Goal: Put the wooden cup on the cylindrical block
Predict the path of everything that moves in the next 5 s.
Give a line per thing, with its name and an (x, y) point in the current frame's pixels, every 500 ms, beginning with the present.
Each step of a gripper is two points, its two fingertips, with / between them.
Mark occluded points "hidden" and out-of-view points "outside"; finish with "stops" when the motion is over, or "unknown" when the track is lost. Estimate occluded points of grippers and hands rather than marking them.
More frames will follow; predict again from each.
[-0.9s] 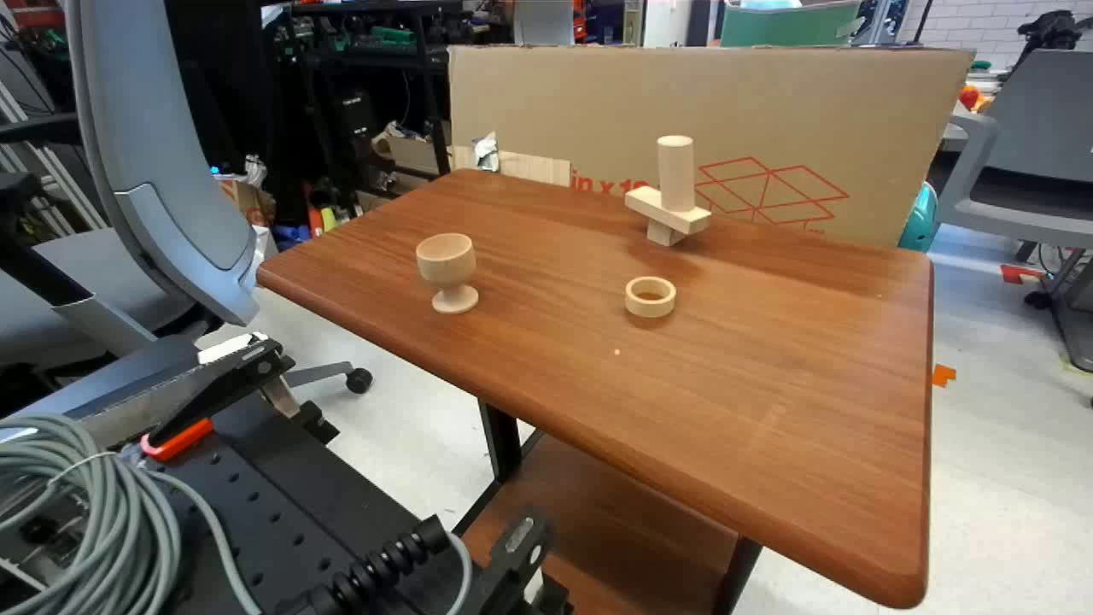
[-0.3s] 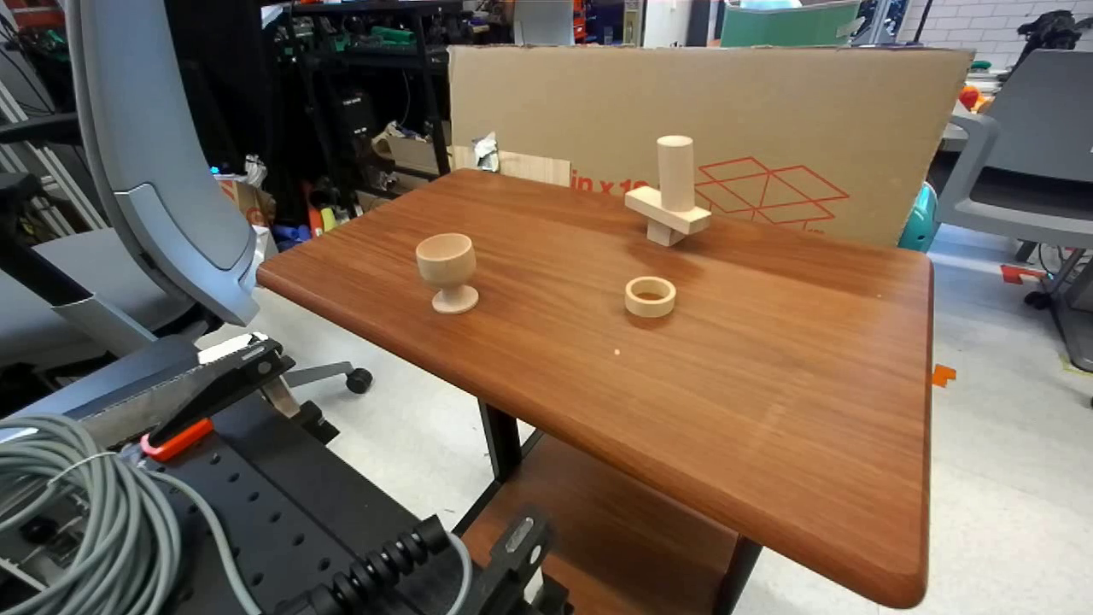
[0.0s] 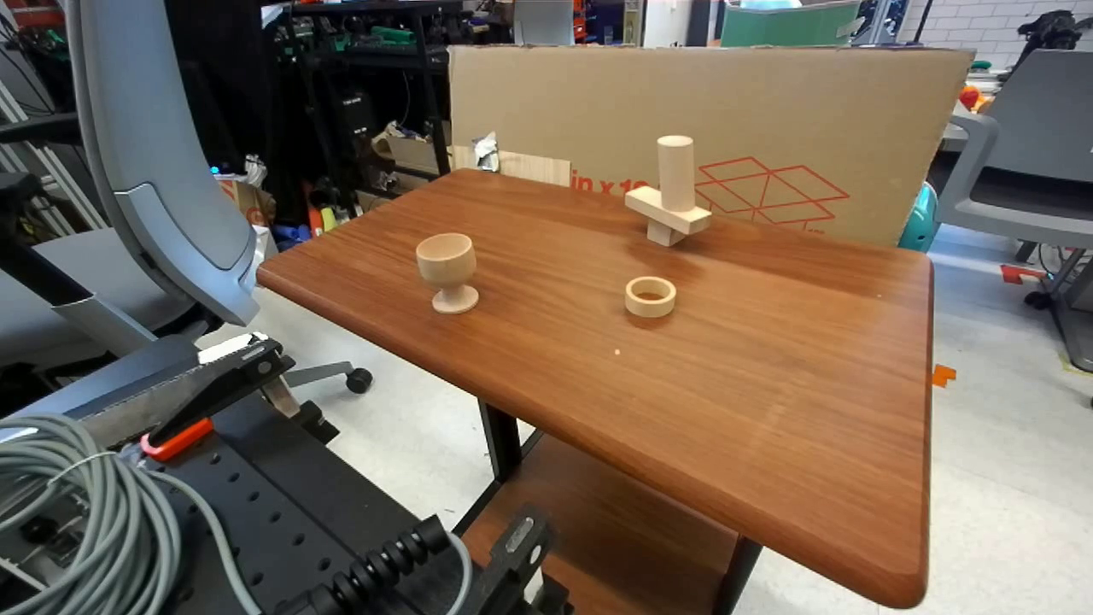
wooden cup: (447, 272) (447, 272) (447, 272) (447, 272) (447, 272) (447, 272) (449, 272) (459, 227) (491, 171) (524, 114) (545, 97)
gripper: outside outside/(132, 6) (372, 185)/(293, 180) (426, 240)/(348, 232) (462, 275)/(385, 265) (469, 272)/(394, 266) (470, 277)/(426, 275) (478, 239)/(437, 236) (504, 148)/(464, 143) (552, 97)/(511, 92) (560, 119)/(518, 113)

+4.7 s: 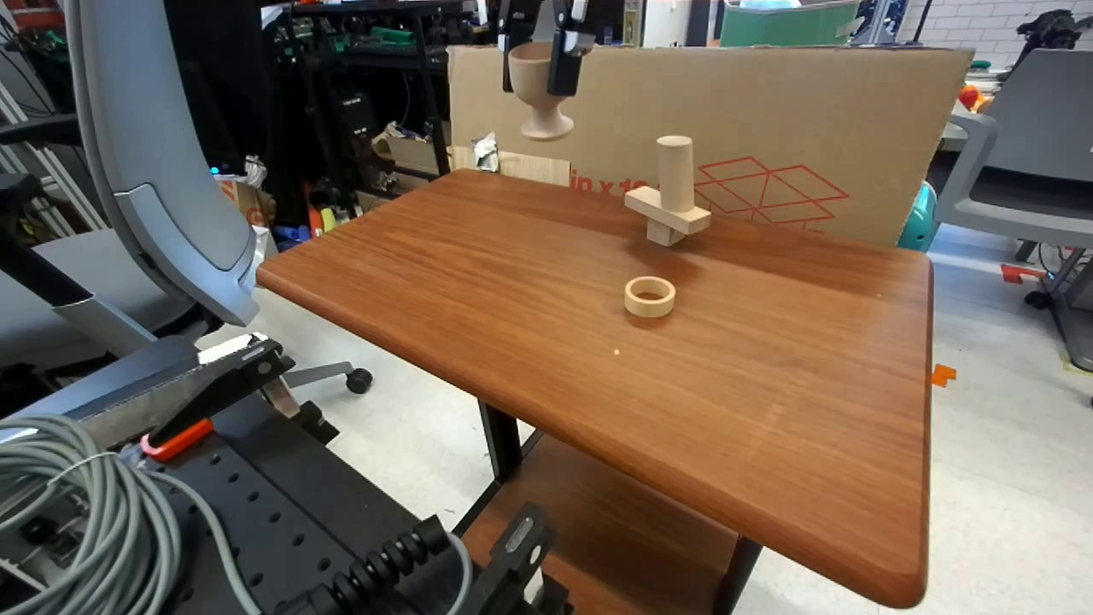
wooden cup: (540, 87) (549, 106) (559, 124) (571, 113) (598, 53) (652, 20) (671, 30) (674, 61) (676, 80) (676, 90) (675, 100)
gripper: (562, 100)/(520, 95) (561, 136)/(521, 128) (578, 146)/(539, 139) (589, 134)/(550, 129) (618, 52)/(578, 55) (678, 16)/(633, 21) (695, 38)/(652, 39) (694, 74)/(654, 73) (694, 92)/(656, 91) (693, 102)/(657, 100) (689, 113)/(654, 111)

